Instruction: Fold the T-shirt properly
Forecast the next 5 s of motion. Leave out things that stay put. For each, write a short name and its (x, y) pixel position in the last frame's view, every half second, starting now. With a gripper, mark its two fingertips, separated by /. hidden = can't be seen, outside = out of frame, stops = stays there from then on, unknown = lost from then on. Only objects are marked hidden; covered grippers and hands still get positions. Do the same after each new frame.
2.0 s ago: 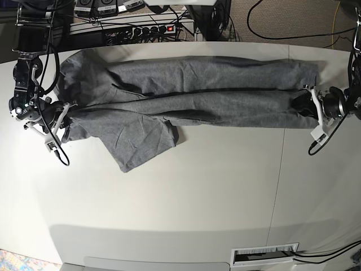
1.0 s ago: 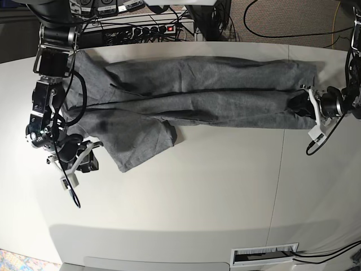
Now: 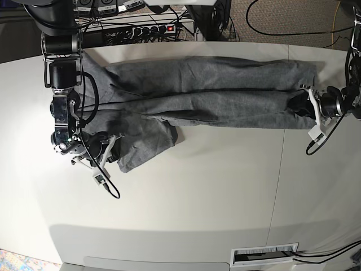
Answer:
grey T-shirt: (172, 100) (172, 100) (173, 99) (172, 100) (172, 100) (172, 100) (173, 99) (175, 98) (179, 95) stops
robot's right gripper: (114, 148)/(113, 149) (116, 144)/(115, 144) (120, 139)/(120, 139) (103, 132)/(102, 132) (111, 148)/(100, 153) (112, 145)/(109, 146) (122, 138)/(121, 139) (118, 114)/(118, 115) (99, 87)/(98, 87) (87, 93)/(85, 94) (96, 117)/(93, 118)

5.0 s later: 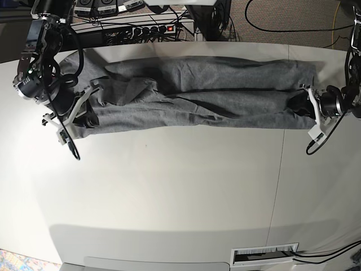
grey T-shirt: (179, 95) (178, 95) (178, 95) (178, 97) (178, 98) (178, 98) (178, 98) (177, 98) (171, 99) (156, 100) (145, 100)
robot's left gripper: (294, 112)/(289, 107) (291, 112)/(285, 105) (314, 132)/(304, 125) (341, 118)/(331, 116) (328, 103)/(321, 103) (324, 98)/(318, 99) (312, 96)/(307, 97) (303, 97)/(302, 97) (294, 113)/(293, 112) (250, 116)/(249, 114) (200, 112)/(198, 110)
robot's right gripper: (96, 117)/(93, 118) (126, 100)/(125, 101) (130, 96)/(130, 96) (130, 101)/(129, 101) stops

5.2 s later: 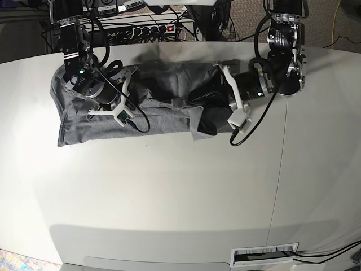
grey T-shirt: (141, 100) (140, 100) (139, 101) (138, 101) (139, 103) (158, 101) (165, 99) (165, 99) (165, 99) (152, 101) (144, 102)
robot's left gripper: (191, 104)/(190, 102) (192, 102)/(184, 93) (201, 100)/(201, 100) (196, 105)/(196, 105) (219, 103)/(218, 103) (246, 100)/(245, 99) (247, 95)/(246, 94) (246, 94)/(246, 94) (245, 93)/(244, 92) (241, 92)/(241, 91) (199, 78)/(198, 77)
robot's right gripper: (129, 100)/(128, 101) (129, 100)/(129, 101) (103, 115)/(102, 116) (68, 120)/(67, 120) (46, 114)/(37, 119) (55, 116)/(43, 119) (66, 112)/(57, 112) (85, 105)/(76, 107) (103, 108)/(94, 109) (101, 100)/(100, 100) (67, 127)/(66, 127)

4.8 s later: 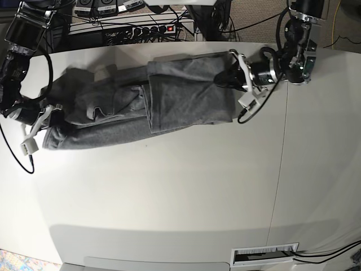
grey T-shirt: (144, 102) (144, 103) (160, 102) (178, 103) (180, 102) (183, 100) (190, 99) (190, 100) (198, 101) stops
robot's left gripper: (217, 85)/(216, 84) (185, 77)/(185, 77) (181, 78)/(181, 77) (183, 78)/(183, 78) (192, 83)/(192, 82) (214, 78)/(213, 77) (214, 82)/(214, 81) (214, 82)/(214, 81) (217, 84)/(216, 83) stops
robot's right gripper: (70, 121)/(68, 121) (86, 128)/(84, 129) (134, 129)/(133, 129) (190, 111)/(189, 112) (190, 105)/(189, 106) (194, 106)/(193, 108) (212, 96)/(211, 97) (213, 92)/(209, 98) (207, 95)/(204, 102) (172, 121)/(171, 123) (186, 79)/(186, 79)

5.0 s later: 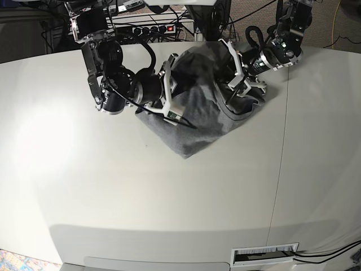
grey T-shirt: (199, 99) (205, 98) (209, 97) (209, 97) (209, 97) (209, 97) (209, 97) (209, 97) (209, 95) (208, 92) (205, 80)
robot's left gripper: (217, 84)/(216, 83) (226, 80)/(226, 80) (245, 83)/(245, 83) (224, 76)/(217, 69) (229, 72)/(219, 61) (224, 76)/(213, 66) (226, 75)/(215, 66) (222, 66)/(221, 65) (237, 73)/(237, 72) (219, 56)/(218, 55) (202, 31)/(201, 30)
robot's right gripper: (186, 79)/(186, 79) (160, 109)/(160, 109) (153, 133)/(153, 134) (153, 129)/(153, 129) (154, 127)/(154, 127) (154, 127)/(154, 127) (154, 127)/(154, 127) (154, 127)/(154, 127) (154, 127)/(154, 127) (152, 127)/(152, 127) (151, 128)/(151, 128)

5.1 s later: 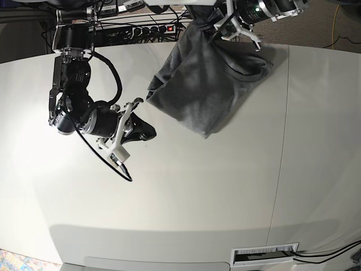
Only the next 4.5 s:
grey T-shirt: (205, 77) (204, 89) (219, 102) (238, 112) (255, 119) (253, 121) (252, 122) stops
robot's left gripper: (202, 30)/(201, 29) (215, 67)/(214, 66) (234, 86)/(233, 85) (300, 108)/(299, 106) (297, 127)/(296, 126) (296, 122)/(292, 117) (262, 108)/(254, 97) (268, 110)/(263, 99) (276, 118)/(270, 108) (274, 119)/(273, 117)

